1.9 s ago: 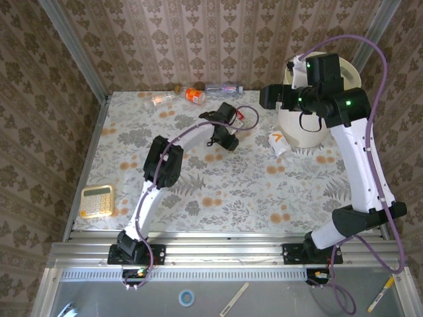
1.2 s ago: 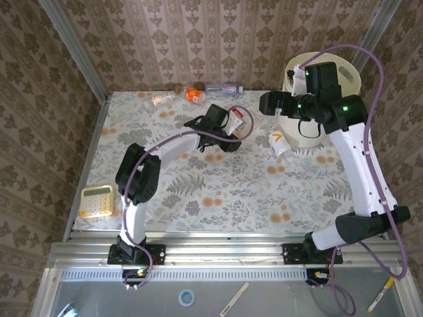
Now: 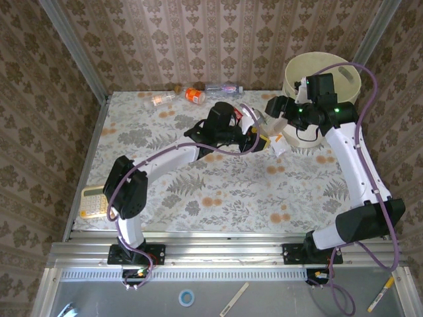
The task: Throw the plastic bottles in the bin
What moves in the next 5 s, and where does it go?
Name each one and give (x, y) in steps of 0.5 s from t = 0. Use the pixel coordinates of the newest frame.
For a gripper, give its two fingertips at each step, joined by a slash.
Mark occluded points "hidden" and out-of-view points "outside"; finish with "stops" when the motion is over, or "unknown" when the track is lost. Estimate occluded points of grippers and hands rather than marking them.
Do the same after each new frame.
clear plastic bottle: (273, 127) (280, 121) (310, 82) hidden hidden hidden hidden (307, 89) (307, 89) stops
robot's left gripper: (266, 133)/(270, 139) (265, 124)/(275, 140) (260, 131)/(273, 142) (256, 128)/(270, 137) (253, 130)/(268, 138) (242, 128)/(257, 134) (236, 121)/(251, 128) (232, 119)/(247, 126) (227, 118)/(243, 126) (226, 120)/(242, 128) (225, 121)/(240, 129)
robot's right gripper: (269, 109)/(286, 117) (274, 103)/(286, 109) (307, 65)/(324, 67) (326, 37)/(349, 34) (315, 29)/(346, 33) (289, 61)/(320, 63) (255, 112)/(281, 111) (260, 127)/(285, 128) (269, 131)/(293, 133) (270, 129)/(293, 130) (270, 137)/(292, 138)

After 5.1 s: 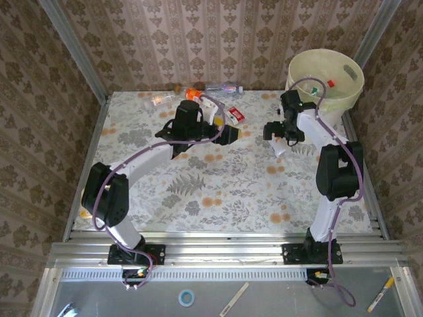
white-label bottle with orange logo: (278, 143) (273, 145) (267, 148) (251, 137) (265, 86) (291, 57) (321, 33) (319, 85) stops
robot's left gripper: (224, 121)/(240, 129) (223, 121)/(238, 128) (219, 121)/(235, 127) (215, 121)/(231, 127) (213, 120)/(229, 125) (206, 114)/(223, 118) (203, 105)/(219, 109) (206, 110)/(223, 112) (207, 114)/(223, 117) (210, 124)/(222, 127) (216, 128)/(221, 129)
robot's right gripper: (269, 137)/(292, 138) (265, 146)/(283, 145) (263, 152)/(275, 151) (248, 145)/(260, 143) (251, 111)/(264, 109) (297, 56)/(318, 52) (325, 28)/(346, 30) (304, 56)/(328, 61) (287, 64)/(312, 67) (281, 68)/(306, 71) (273, 81)/(297, 83)

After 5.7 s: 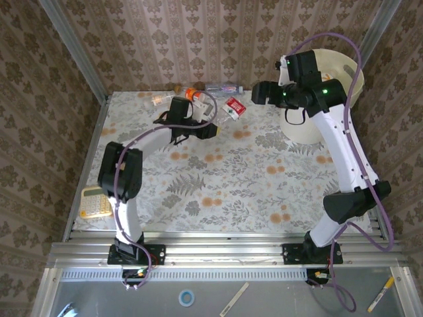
red-label bottle with red cap: (229, 112) (240, 98) (248, 96) (264, 91) (287, 65) (311, 39) (317, 44) (306, 75) hidden (306, 75) (306, 75)
robot's left gripper: (215, 127)/(219, 129) (233, 118)/(236, 120) (236, 115)/(239, 118) (245, 120)/(247, 122) (221, 109)/(232, 115) (210, 107)/(224, 115) (209, 108)/(223, 115) (196, 110)/(213, 113) (176, 106)/(195, 103) (167, 104)/(185, 97) (142, 93)/(159, 84)
robot's right gripper: (257, 94)/(279, 97) (248, 96)/(268, 100) (248, 98)/(267, 102) (255, 95)/(262, 97) (274, 76)/(278, 77) (323, 35)/(330, 34) (327, 17)/(350, 19) (309, 48)/(335, 51) (267, 60)/(293, 61) (228, 91)/(251, 89) (220, 106)/(243, 103)

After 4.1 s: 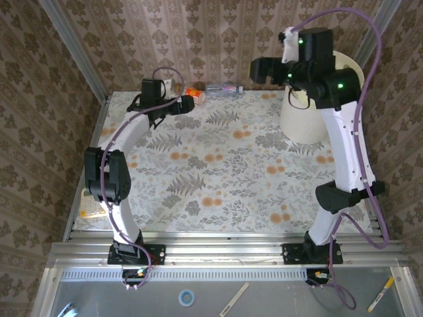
clear bottle with pale peach label: hidden (161, 100) (161, 100) (161, 100) (161, 100) (162, 101) (165, 108) (169, 121) (173, 129) (180, 126) (204, 112)
robot's left gripper: (173, 105)/(192, 101) (163, 103)/(180, 96) (138, 91)/(155, 82) (143, 94)/(159, 86) (145, 98)/(162, 93) (147, 99)/(165, 99) (153, 115)/(172, 118) (155, 107)/(172, 116) (169, 127)/(181, 135) (179, 138)/(186, 142) (207, 103)/(214, 109)
robot's right gripper: (254, 67)/(280, 67) (224, 94)/(248, 92) (220, 109)/(242, 107) (217, 112)/(239, 110) (217, 115)/(239, 113) (217, 116)/(240, 113) (218, 118)/(240, 115) (219, 121)/(241, 118) (220, 122)/(242, 119) (219, 120)/(241, 117) (217, 115)/(239, 113)

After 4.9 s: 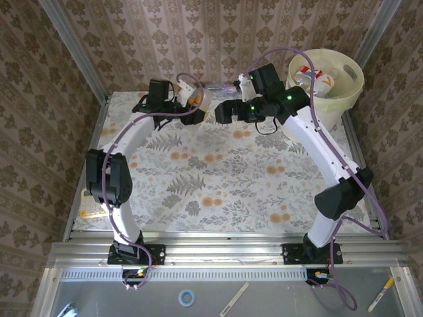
clear bottle with pale peach label: (200, 111) (221, 114) (231, 114) (238, 114) (283, 75) hidden hidden (345, 83) stops
robot's left gripper: (200, 107)/(207, 112) (229, 110)/(234, 117) (239, 111)/(242, 119) (243, 113)/(247, 120) (210, 95)/(219, 101) (204, 94)/(215, 100) (202, 102)/(214, 105) (198, 104)/(212, 105) (190, 103)/(206, 99) (184, 98)/(200, 92) (180, 97)/(197, 89)
robot's right gripper: (217, 117)/(239, 115) (220, 107)/(242, 107) (227, 105)/(247, 106) (233, 103)/(246, 104) (267, 75)/(284, 74) (344, 2)/(372, 2) (316, 44)/(343, 51) (307, 42)/(335, 50) (255, 63)/(281, 63) (228, 81)/(251, 80) (213, 90)/(232, 92)

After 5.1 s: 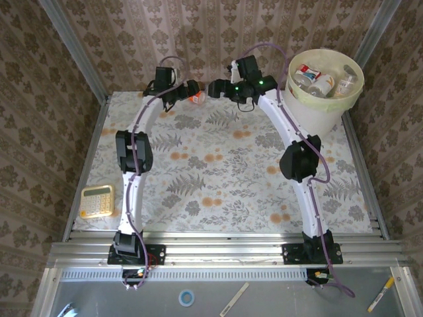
orange-label bottle: (192, 94) (192, 94) (192, 94) (192, 94) (188, 98) (180, 109) (167, 124) (165, 127) (183, 109) (209, 93) (226, 100)
robot's left gripper: (180, 94)/(196, 86) (188, 87)/(196, 80) (192, 75)/(198, 69) (194, 85)/(200, 79) (190, 98)/(195, 92) (172, 100)/(186, 88) (159, 133)/(175, 119) (149, 141)/(163, 130) (161, 133)/(170, 128) (209, 105)/(216, 106) (227, 112)/(233, 114)
robot's right gripper: (211, 92)/(229, 95) (212, 95)/(229, 100) (214, 105)/(231, 109) (216, 107)/(232, 111) (216, 109)/(233, 113) (218, 109)/(235, 112) (217, 113)/(235, 116) (216, 116)/(234, 117) (216, 112)/(234, 114) (223, 100)/(243, 103) (227, 91)/(247, 96)

